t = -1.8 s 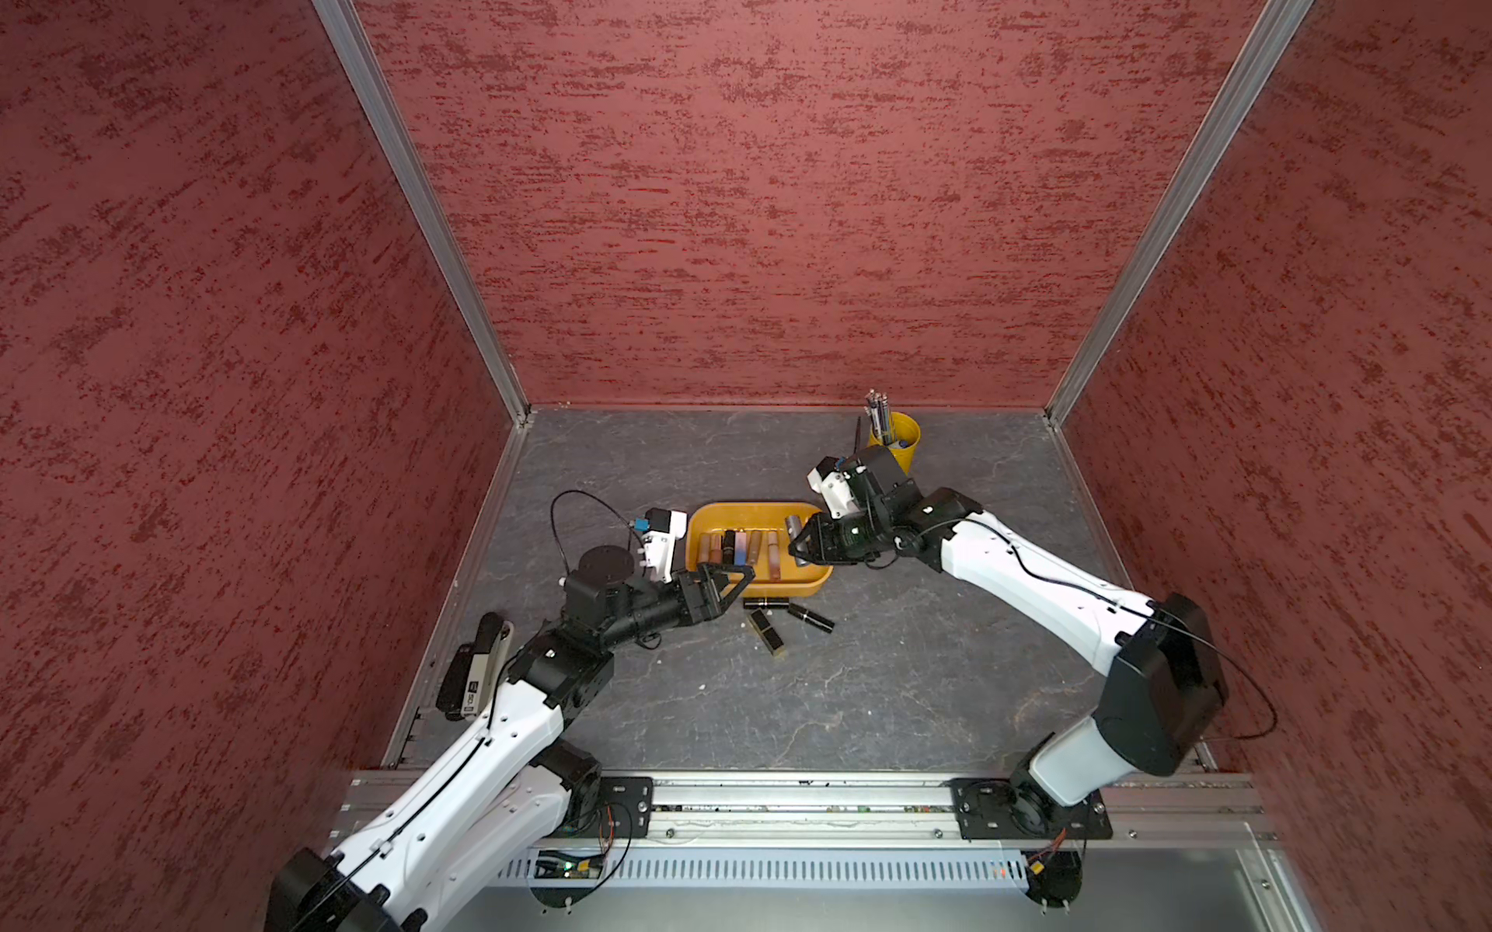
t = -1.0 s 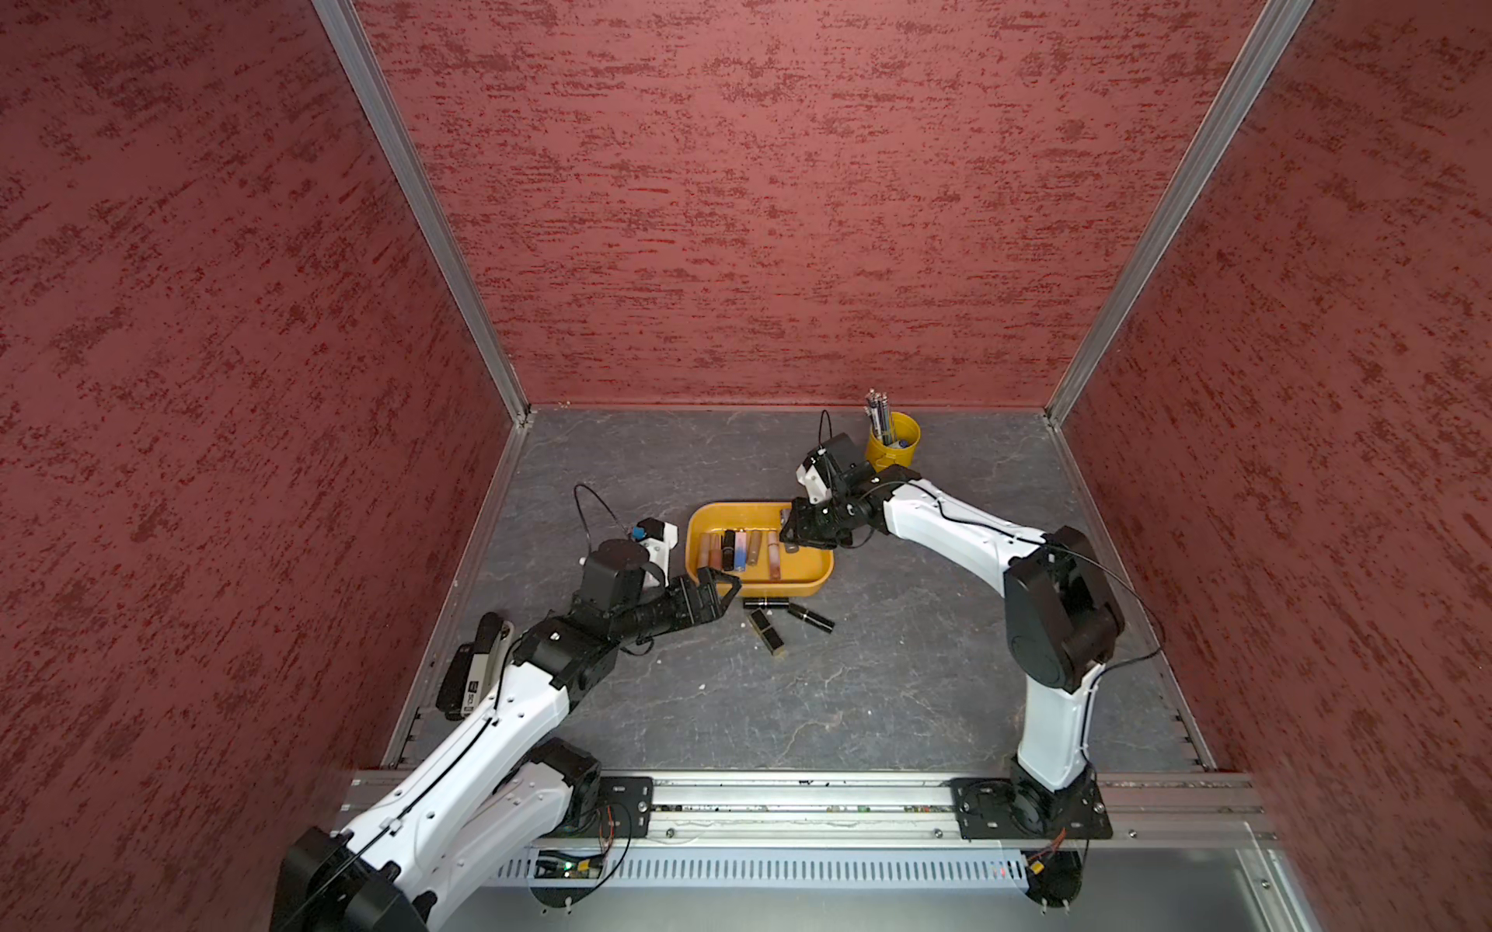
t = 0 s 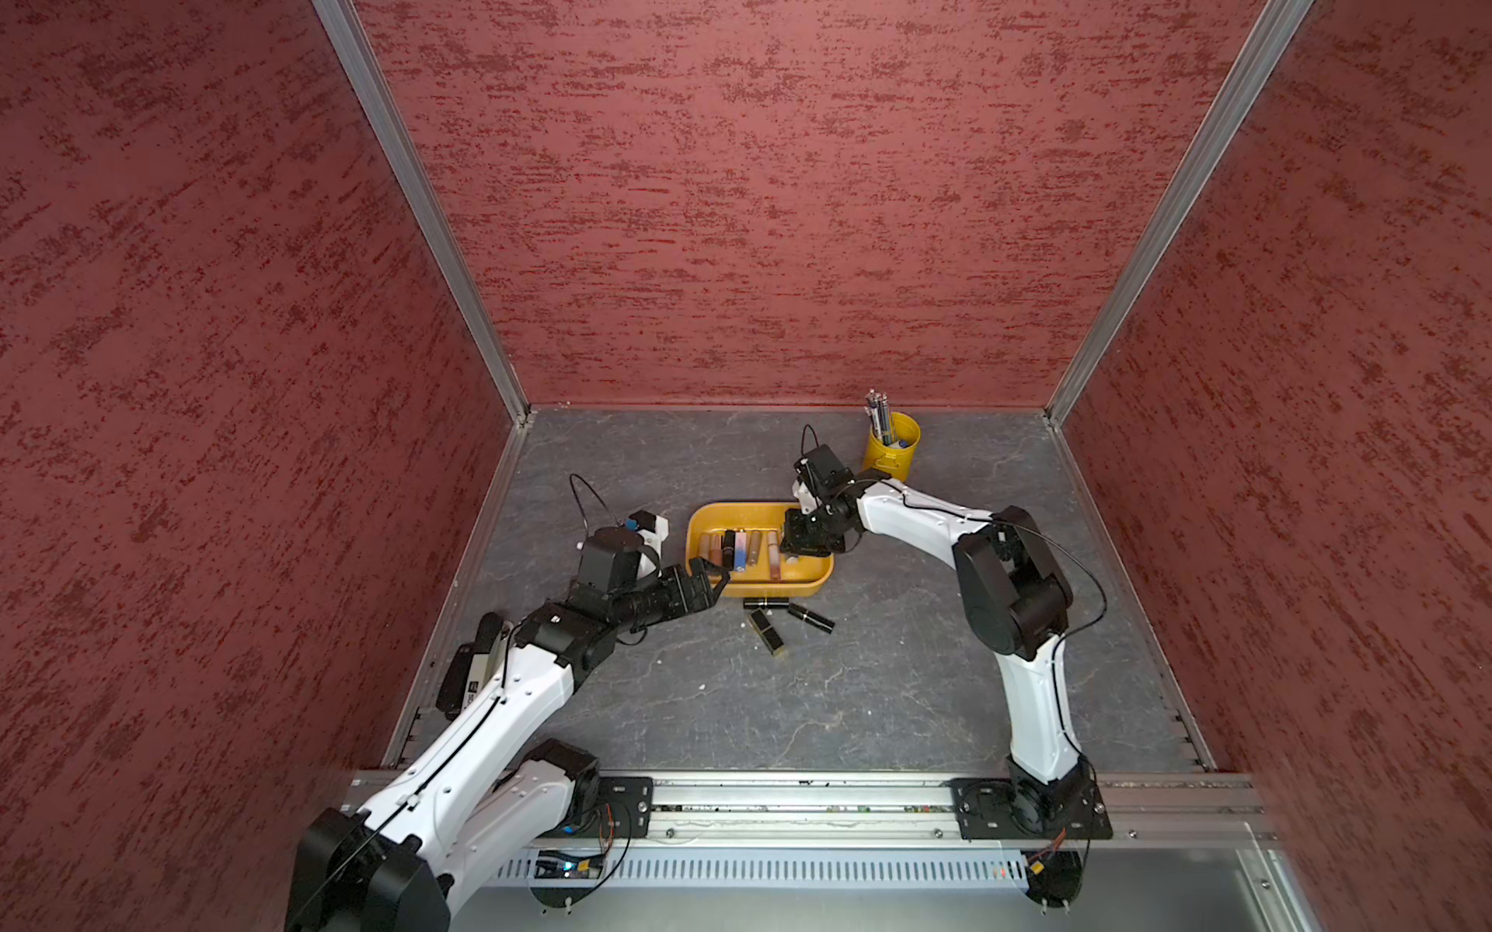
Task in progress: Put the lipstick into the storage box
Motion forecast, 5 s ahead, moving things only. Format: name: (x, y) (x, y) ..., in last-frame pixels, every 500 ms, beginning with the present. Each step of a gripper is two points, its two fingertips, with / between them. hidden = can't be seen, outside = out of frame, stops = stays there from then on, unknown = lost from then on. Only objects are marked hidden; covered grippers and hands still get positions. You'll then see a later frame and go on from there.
robot's left gripper: (682, 590)/(727, 575) (680, 589)/(724, 574) (677, 589)/(722, 573) (676, 588)/(720, 573) (683, 594)/(725, 577) (713, 613)/(753, 598) (736, 618)/(778, 604) (728, 586)/(770, 569) (725, 596)/(767, 578) stops
robot's right gripper: (786, 547)/(797, 549) (785, 549)/(797, 551) (779, 546)/(795, 548) (773, 541)/(788, 544) (778, 530)/(798, 533) (801, 563)/(825, 562) (815, 611)/(843, 604) (813, 614)/(841, 601) (807, 624)/(833, 611) (802, 633)/(827, 619) (803, 634)/(819, 623)

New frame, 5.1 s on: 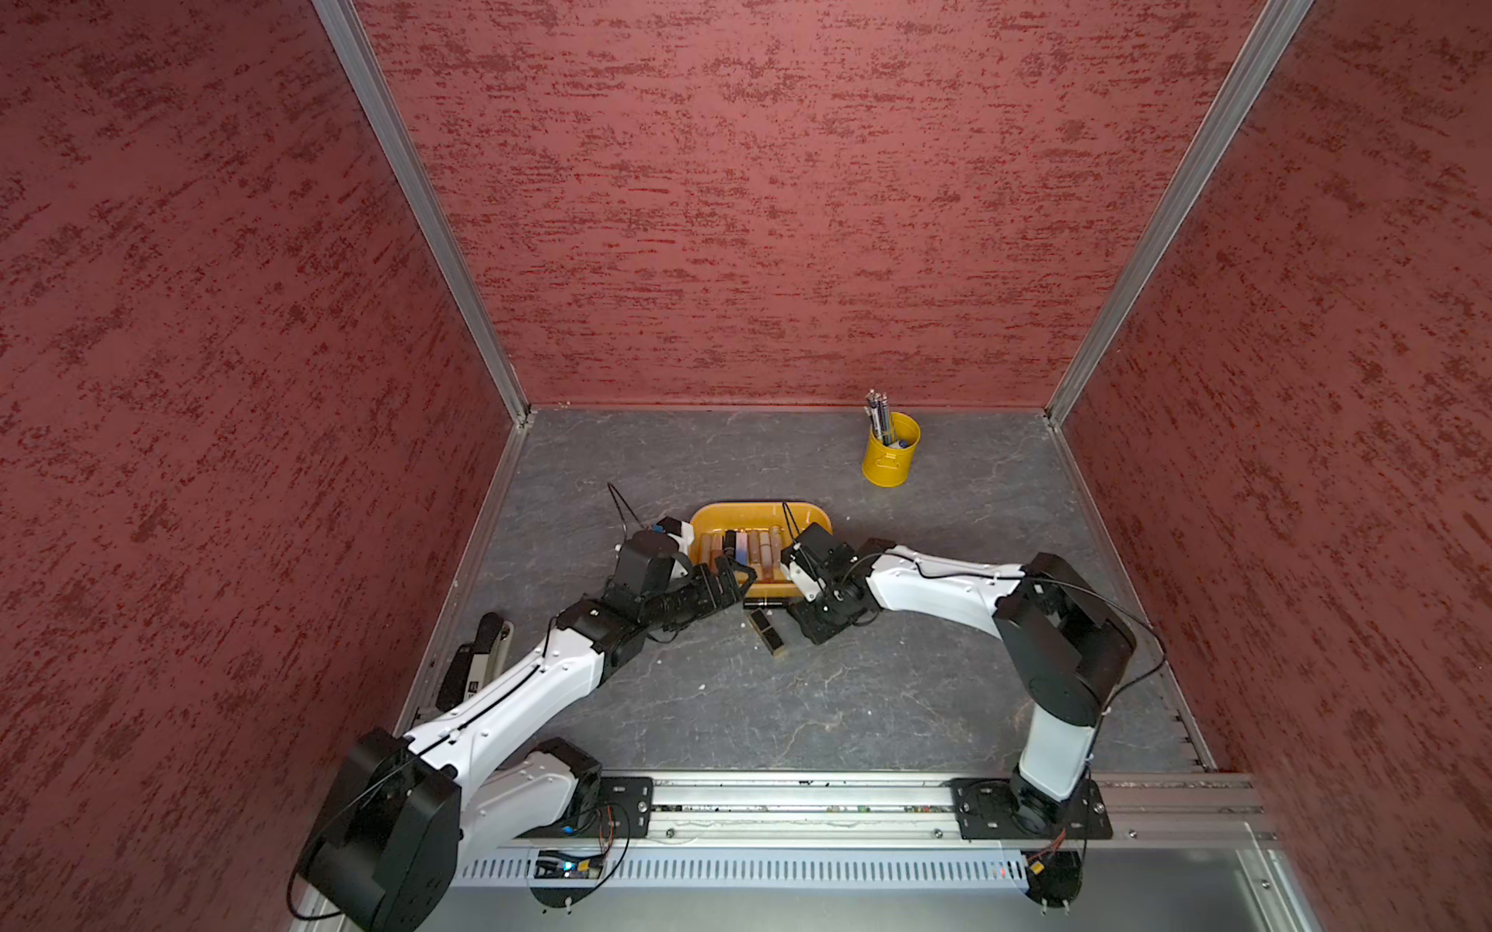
black lipstick with silver band: hidden hidden (798, 597) (799, 552) (798, 535) (796, 540) (793, 544) (789, 547) (787, 541) (796, 543) (797, 546)
robot's left gripper: (713, 596)/(754, 575) (711, 593)/(751, 572) (740, 564)/(771, 551) (777, 524)/(799, 518) (783, 527)/(800, 524) (790, 530)/(801, 527) (794, 527)/(799, 526) (794, 531)/(799, 529) (780, 516)/(790, 513) (798, 534)/(809, 533) (795, 534)/(805, 533)
robot's right gripper: (805, 633)/(819, 625) (809, 633)/(818, 627) (799, 613)/(808, 609) (802, 548)/(808, 549) (794, 546)/(798, 547) (791, 550)/(795, 552) (789, 553)/(793, 554) (785, 555)/(796, 557) (814, 536)/(844, 535) (837, 558)/(872, 555) (837, 558)/(872, 555)

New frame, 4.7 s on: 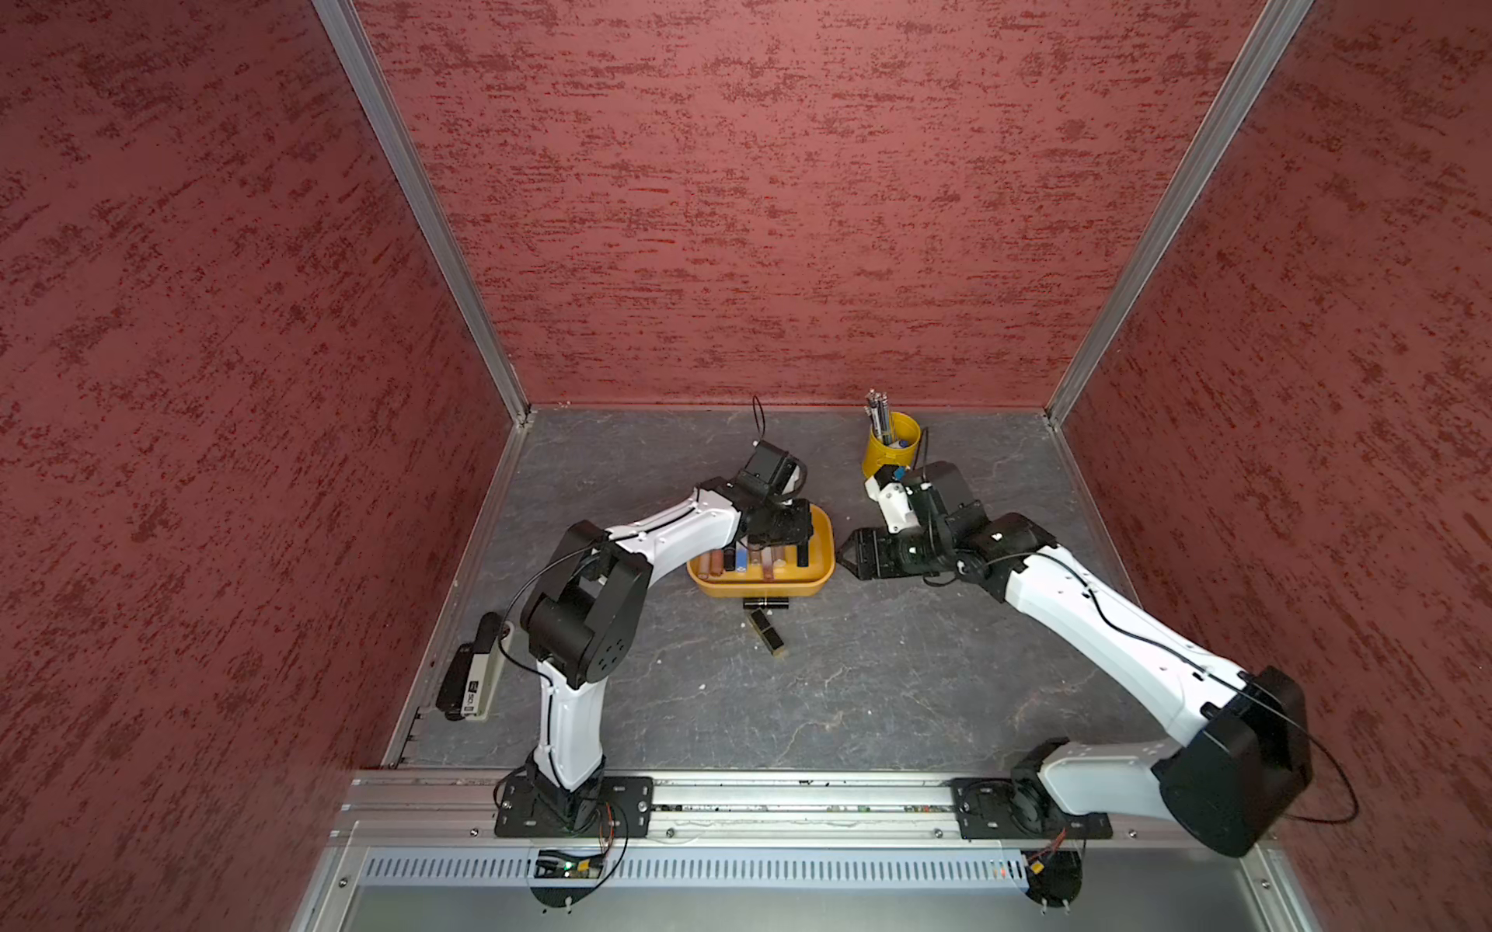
robot's left gripper: (800, 531)/(811, 531) (791, 533)/(802, 532) (786, 541)/(798, 541) (784, 541)/(800, 540) (783, 518)/(800, 517) (735, 579)/(760, 576) (717, 578)/(744, 571) (697, 588)/(727, 575) (681, 597)/(714, 581) stops
robot's right gripper: (837, 558)/(872, 555) (836, 559)/(872, 555) (836, 559)/(872, 555) (836, 559)/(872, 555) (832, 562)/(867, 558) (794, 602)/(828, 592) (761, 639)/(795, 619) (759, 644)/(788, 624) stops

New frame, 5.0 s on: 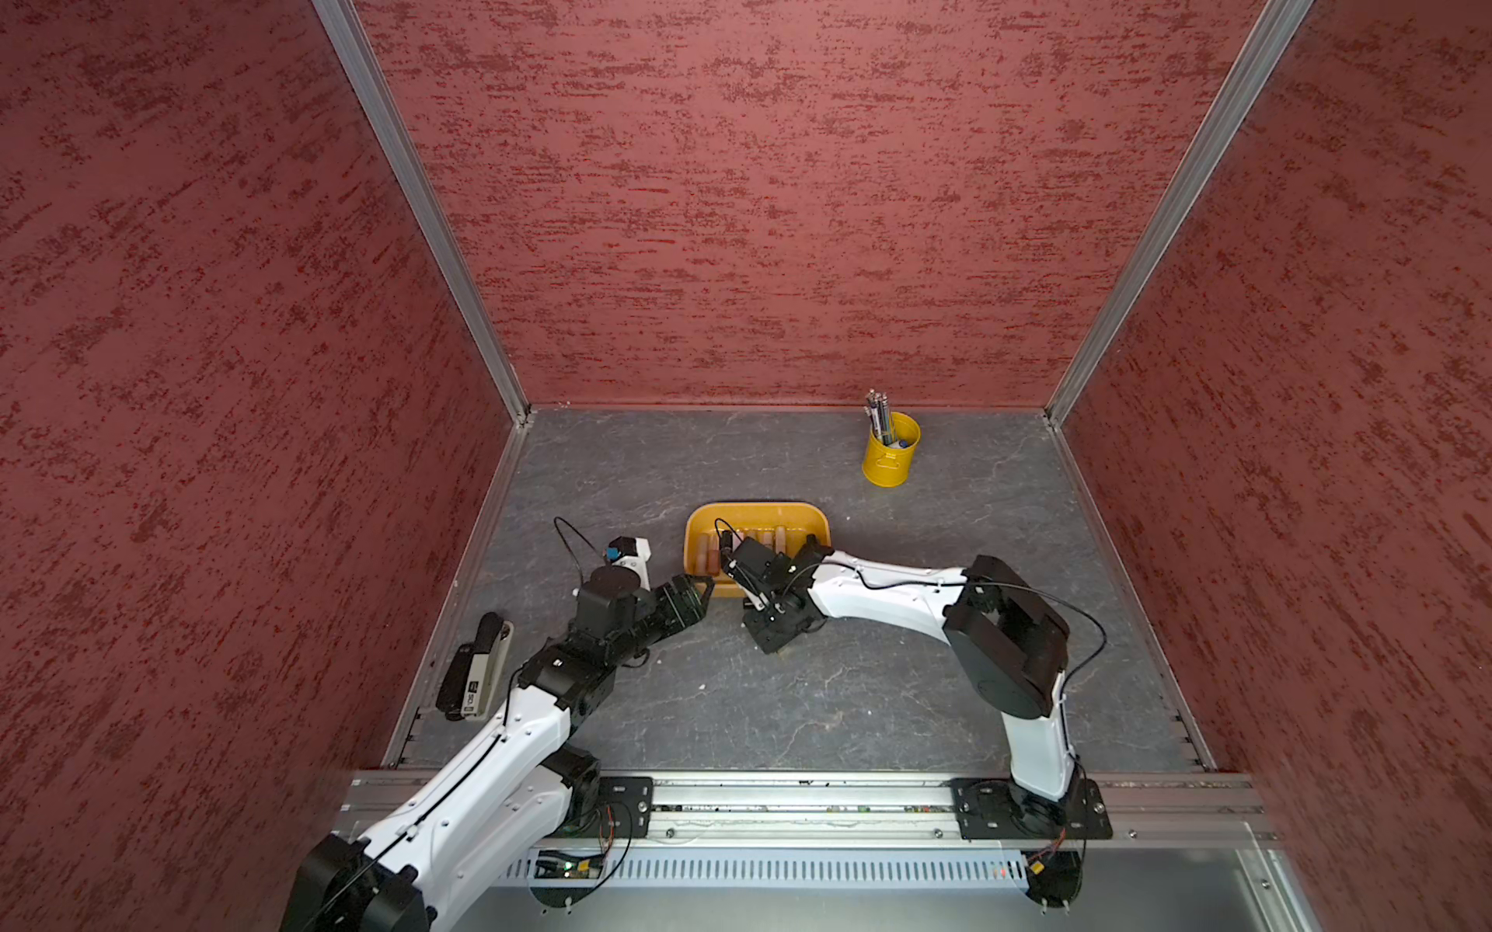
black and gold lipstick: hidden hidden hidden (783, 566) (795, 555) (802, 553) (802, 547) stops
robot's left gripper: (678, 598)/(712, 582) (678, 599)/(712, 582) (695, 575)/(725, 561) (714, 568)/(740, 557) (726, 569)/(753, 559) (734, 574)/(762, 564) (742, 581)/(774, 575) (735, 587)/(768, 581) (731, 589)/(765, 583) (727, 593)/(762, 586) (727, 607)/(762, 600)
robot's right gripper: (765, 638)/(778, 629) (764, 637)/(775, 629) (756, 616)/(767, 609) (783, 572)/(794, 568) (797, 553)/(808, 552) (800, 550)/(812, 550) (794, 548)/(807, 549) (793, 540)/(806, 542) (786, 543)/(806, 546) (792, 539)/(814, 543) (779, 614)/(807, 609)

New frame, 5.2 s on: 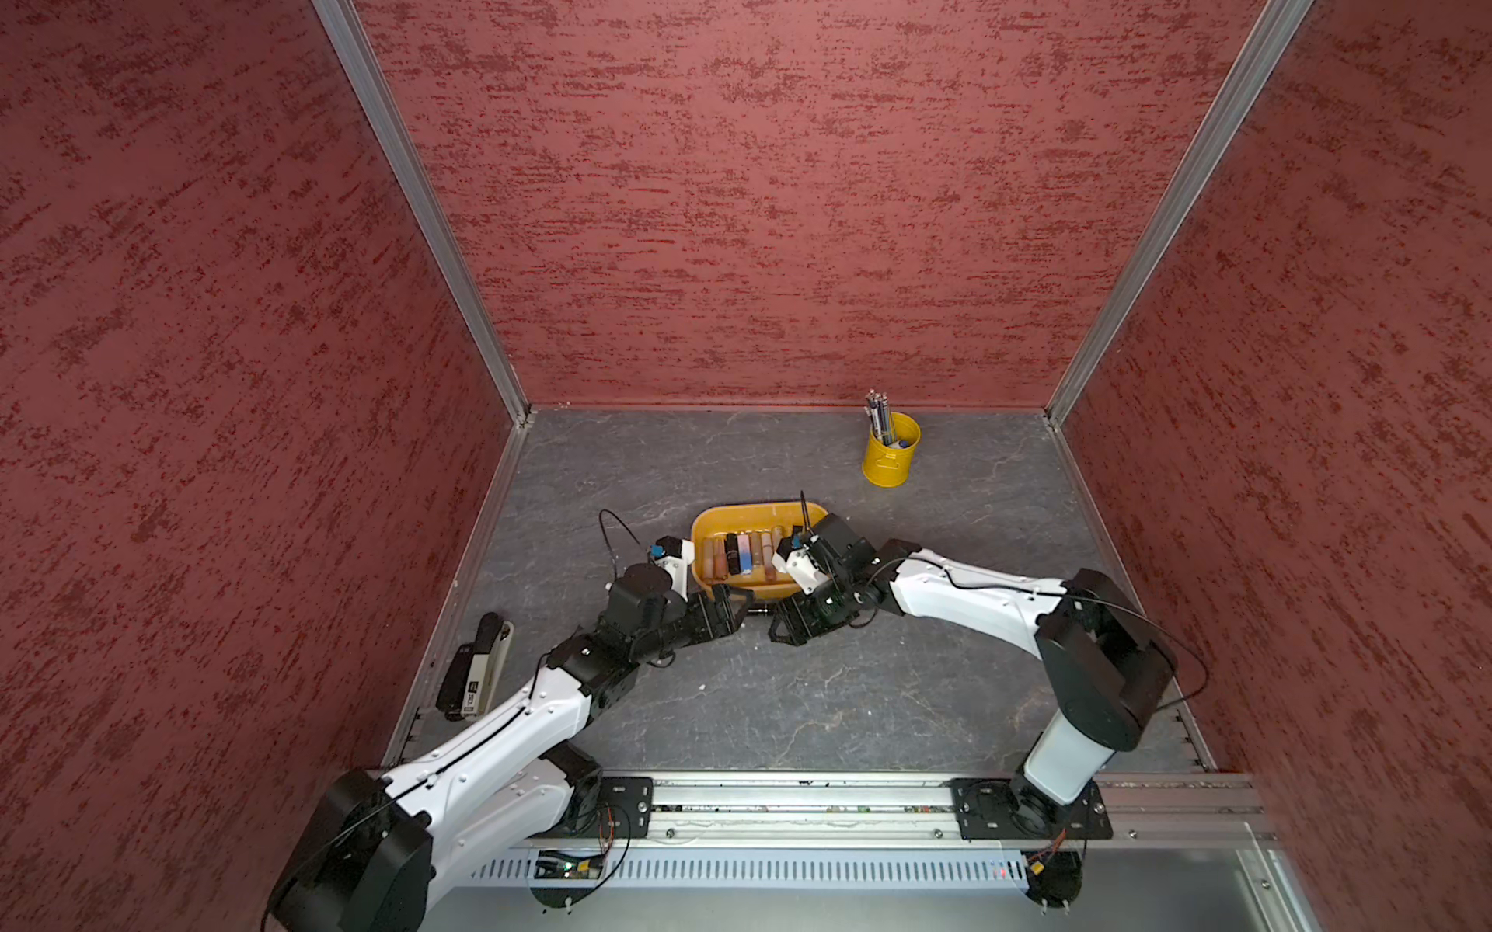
black lipstick: (767, 608) (767, 608) (761, 610) (755, 610) hidden hidden hidden (766, 579) (790, 524) (797, 518) (803, 516)
robot's left gripper: (716, 606)/(753, 597) (699, 608)/(739, 595) (680, 617)/(720, 600) (675, 623)/(716, 604) (659, 629)/(700, 607) (655, 634)/(695, 610) (670, 620)/(706, 601) (696, 600)/(727, 588) (703, 592)/(732, 581) (701, 593)/(731, 581) (692, 599)/(725, 585)
robot's right gripper: (772, 635)/(802, 624) (770, 626)/(802, 609) (754, 629)/(783, 610) (744, 645)/(771, 622) (743, 635)/(762, 617) (752, 629)/(761, 621) (754, 637)/(763, 629) (768, 595)/(777, 590) (789, 537)/(799, 535) (801, 526)/(812, 525) (805, 529)/(816, 529)

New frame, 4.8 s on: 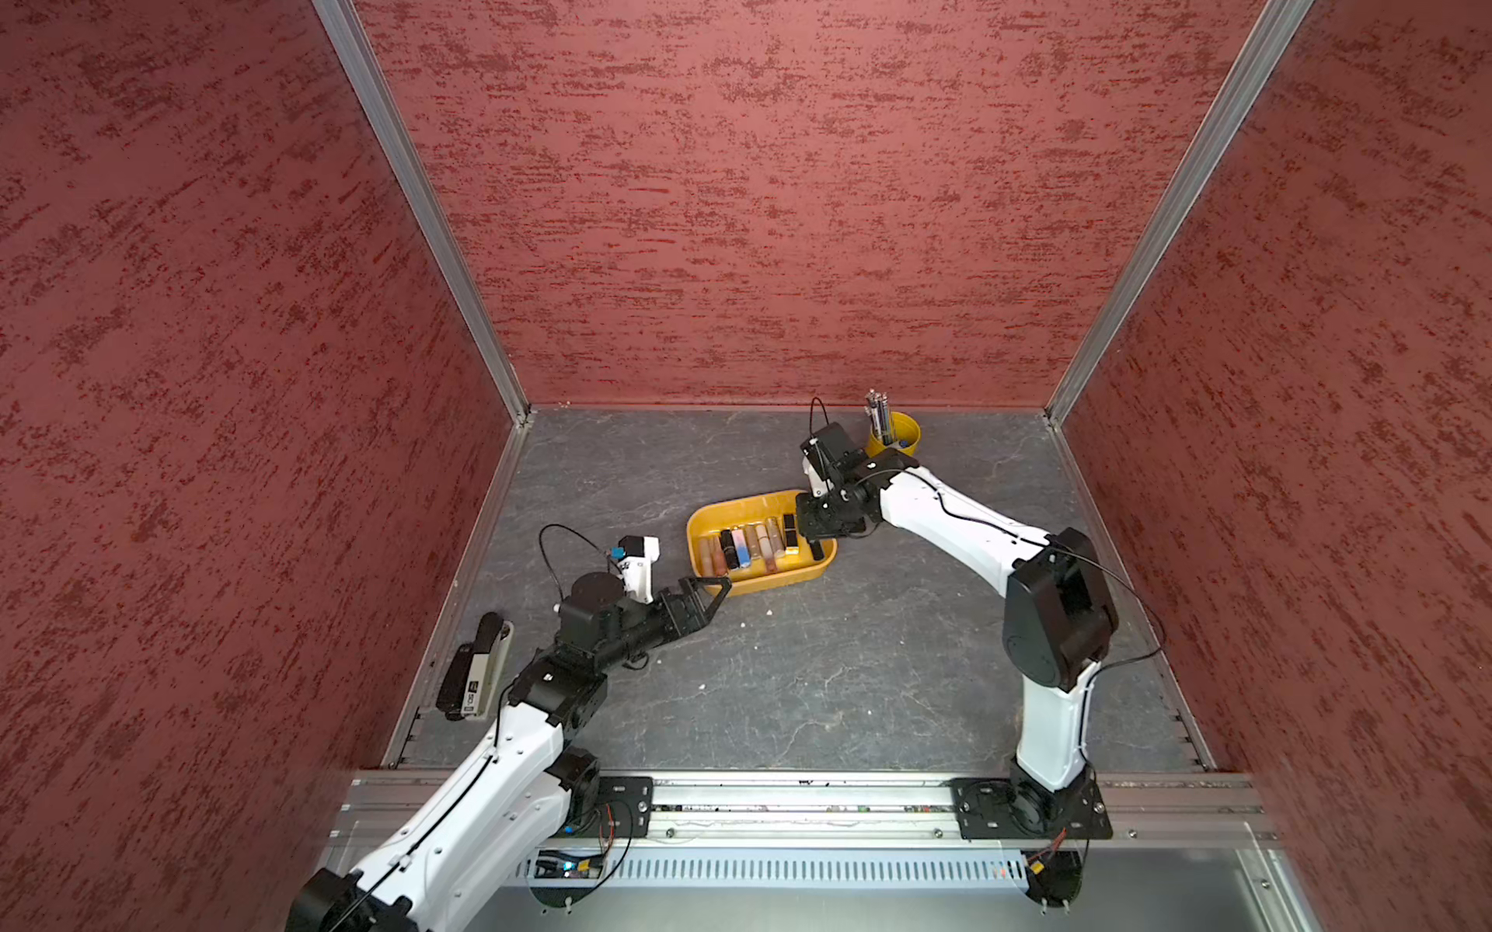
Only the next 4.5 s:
robot's left gripper: (696, 598)/(729, 584) (687, 602)/(721, 588) (677, 609)/(712, 594) (674, 611)/(710, 595) (673, 611)/(708, 594) (670, 610)/(706, 592) (668, 610)/(704, 591) (644, 601)/(689, 586) (591, 567)/(651, 563) (560, 545)/(620, 533)
robot's right gripper: (805, 528)/(817, 527) (800, 524)/(812, 523) (803, 528)/(814, 528) (800, 528)/(816, 528) (797, 528)/(817, 528) (782, 505)/(808, 505) (795, 531)/(824, 516) (865, 539)/(919, 515) (954, 519)/(1016, 525) (966, 516)/(1024, 526)

